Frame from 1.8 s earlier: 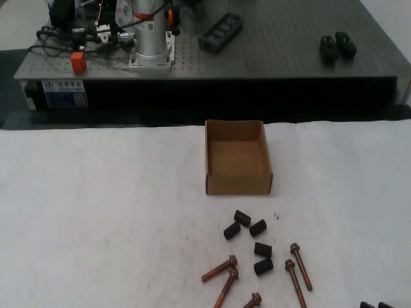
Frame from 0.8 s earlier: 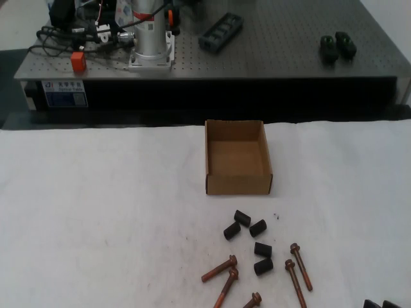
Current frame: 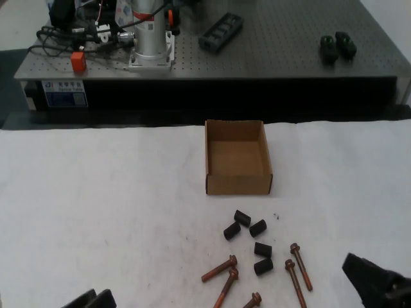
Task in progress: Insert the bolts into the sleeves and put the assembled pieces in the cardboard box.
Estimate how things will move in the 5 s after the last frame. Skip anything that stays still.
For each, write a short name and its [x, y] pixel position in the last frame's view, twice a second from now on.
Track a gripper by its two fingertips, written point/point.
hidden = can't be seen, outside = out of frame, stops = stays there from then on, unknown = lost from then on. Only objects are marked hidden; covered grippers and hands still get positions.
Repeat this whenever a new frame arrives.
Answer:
copper-colored bolt: [301, 266] [301, 266] [301, 266] [303, 266] [314, 255] [331, 234] [340, 215] [343, 196] [329, 140] [301, 75] [291, 87]
black sleeve: [232, 231] [232, 231] [232, 231] [232, 231] [232, 231] [232, 231] [233, 223] [235, 210] [248, 179] [267, 142] [272, 143]
left gripper: [92, 291]/[108, 291] [103, 293]/[121, 300] [130, 269]/[151, 280] [167, 228]/[185, 237] [196, 215]/[210, 222] [219, 220]/[230, 228] [230, 216]/[239, 224] [231, 207]/[240, 213] [246, 176]/[254, 183] [268, 137]/[275, 148] [274, 138]/[281, 149]
right gripper: [347, 257]/[361, 260] [310, 247]/[322, 245] [296, 252]/[307, 247] [298, 264]/[308, 260] [309, 254]/[318, 250] [325, 231]/[335, 227] [334, 211]/[343, 206] [336, 192]/[345, 185] [323, 135]/[331, 127] [296, 70]/[304, 60] [285, 82]/[293, 72]

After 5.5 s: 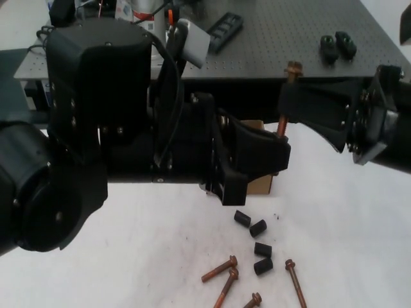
copper-colored bolt: [287, 106] [253, 92] [251, 120] [258, 154] [259, 161] hidden hidden hidden hidden [259, 161] hidden
copper-colored bolt: [296, 284] [296, 284] [296, 284] [296, 284] [296, 284] [334, 278] [375, 274] [380, 271] [362, 222] [344, 173] [322, 153]
black sleeve: [279, 148] [251, 94] [251, 111] [258, 149] [258, 156] hidden hidden hidden hidden [258, 157] hidden
black sleeve: [258, 228] [258, 228] [258, 228] [258, 228] [258, 228] [258, 228] [258, 228] [258, 221] [260, 186] [262, 151] [264, 155]
black sleeve: [242, 218] [242, 218] [242, 218] [242, 218] [242, 218] [242, 218] [242, 218] [242, 219] [239, 222] [236, 225] [236, 225]
left gripper: [280, 142]/[287, 154] [251, 88]/[258, 96] [248, 110]/[256, 113] [251, 141]/[263, 141] [244, 131]/[259, 131] [252, 160]/[265, 164] [261, 198]/[271, 207] [257, 214]/[267, 223] [259, 180]/[267, 188] [261, 147]/[267, 154] [264, 151]/[270, 160]
right gripper: [281, 103]/[289, 92] [318, 133]/[324, 122] [346, 219]/[352, 210] [342, 269]/[352, 262] [299, 283]/[314, 277] [328, 277]/[340, 272] [368, 269]/[378, 266] [373, 264]/[383, 260] [356, 217]/[365, 210] [339, 169]/[346, 160] [317, 149]/[324, 140]

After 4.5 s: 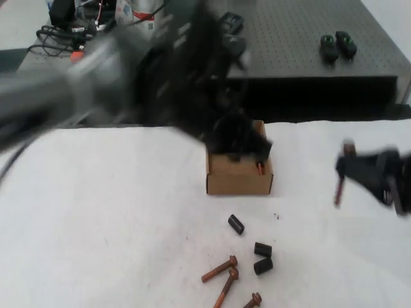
copper-colored bolt: [344, 173] [322, 153] [300, 133] [278, 114] [256, 132] [254, 141] [253, 149] [249, 158] [246, 165] hidden hidden
black sleeve: [262, 151] [264, 155] [266, 159] [268, 162] [258, 128] [256, 131] [254, 143] [248, 154] [244, 163] hidden hidden
black sleeve: [236, 225] [236, 225] [236, 225] [236, 225] [236, 225] [236, 225] [236, 225] [236, 225] [236, 225] [237, 225] [259, 206]
left gripper: [261, 147]/[267, 154] [264, 151]/[270, 160] [266, 155]/[272, 166] [269, 158]/[275, 172] [258, 122]/[265, 133] [253, 128]/[261, 133] [239, 113]/[248, 116] [208, 52]/[218, 56] [179, 11]/[189, 18] [166, 87]/[174, 104] [180, 198]/[194, 222]
right gripper: [339, 169]/[346, 160] [317, 149]/[324, 140] [294, 129]/[302, 119] [272, 109]/[279, 98] [297, 109]/[303, 94] [330, 185]/[337, 173] [332, 238]/[340, 229] [284, 225]/[294, 218] [242, 220]/[255, 211] [235, 233]/[246, 221] [259, 214]/[266, 206]

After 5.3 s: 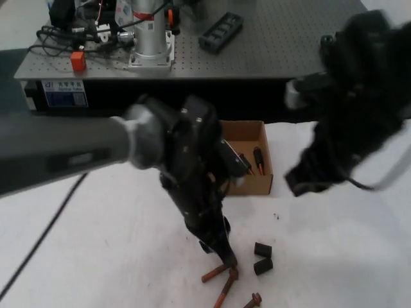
copper-colored bolt: [220, 269] [220, 270] [220, 271] [223, 257] [229, 221] [220, 92] [229, 96] [233, 99] [236, 102] [263, 114] [252, 132]
black sleeve: [292, 178] [327, 190] [329, 189] [329, 192] [329, 200] [270, 218] [238, 163] [232, 150] [234, 131] [265, 101] [251, 124]
left gripper: [207, 249]/[229, 263] [210, 262]/[227, 280] [211, 266]/[226, 282] [215, 255]/[227, 266] [226, 215]/[235, 222] [220, 71]/[227, 79] [229, 76]/[236, 84] [233, 78]/[240, 87] [236, 81]/[243, 91] [243, 72]/[248, 85] [201, 167]/[216, 183]
right gripper: [292, 187]/[300, 180] [327, 201]/[335, 193] [329, 200]/[337, 192] [328, 204]/[336, 196] [326, 216]/[334, 208] [264, 238]/[270, 227] [230, 181]/[238, 170] [223, 168]/[231, 157] [224, 147]/[233, 137] [257, 114]/[265, 105] [247, 126]/[256, 123]

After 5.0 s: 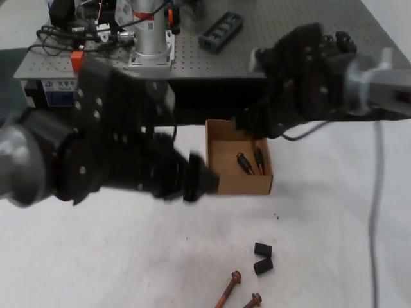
copper-colored bolt: [252, 132] [250, 160] stops
copper-colored bolt: [227, 291] [227, 291] [225, 289] [223, 287] [224, 289] [224, 282] [214, 277] [179, 299] hidden hidden hidden
black sleeve: [251, 124] [249, 155] stops
left gripper: [201, 167]/[216, 183] [211, 232]/[222, 250] [215, 251]/[226, 265] [220, 269]/[230, 279] [224, 280]/[234, 289] [224, 273]/[234, 281] [213, 269]/[223, 275] [174, 300]/[185, 307] [176, 307]/[189, 307] [178, 307]/[190, 307] [180, 307]/[191, 307]
right gripper: [247, 126]/[256, 123] [244, 158]/[256, 155] [272, 162]/[282, 155] [299, 165]/[307, 155] [313, 173]/[320, 160] [319, 182]/[327, 169] [326, 192]/[334, 180] stops

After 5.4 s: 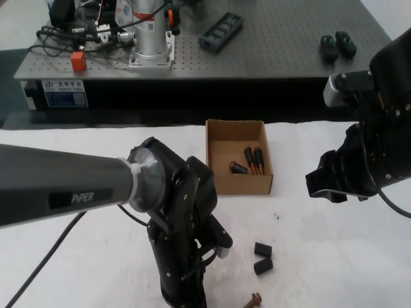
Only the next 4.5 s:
copper-colored bolt: hidden hidden hidden [150, 181] [150, 180] [157, 180] [200, 143] [227, 123] [228, 128] [250, 163]
black sleeve: [263, 250] [263, 250] [263, 250] [263, 250] [263, 253] [263, 248] [247, 212] [236, 184] [234, 167] [250, 150]
black sleeve: [263, 266] [263, 266] [263, 266] [263, 266] [267, 275] stops
left gripper: [181, 307]/[192, 307] [169, 256]/[180, 259] [157, 204]/[167, 210] [149, 171]/[159, 180] [149, 171]/[159, 179] [156, 169]/[166, 178] [198, 126]/[206, 134] [224, 101]/[231, 110] [226, 107]/[234, 116] [232, 129]/[240, 140]
right gripper: [326, 193]/[333, 180] [301, 214]/[310, 202] [277, 236]/[287, 224] [264, 256]/[273, 244] [263, 262]/[269, 250] [264, 254]/[269, 244] [243, 226]/[249, 215] [230, 202]/[237, 190] [227, 185]/[234, 173] [242, 158]/[249, 147]

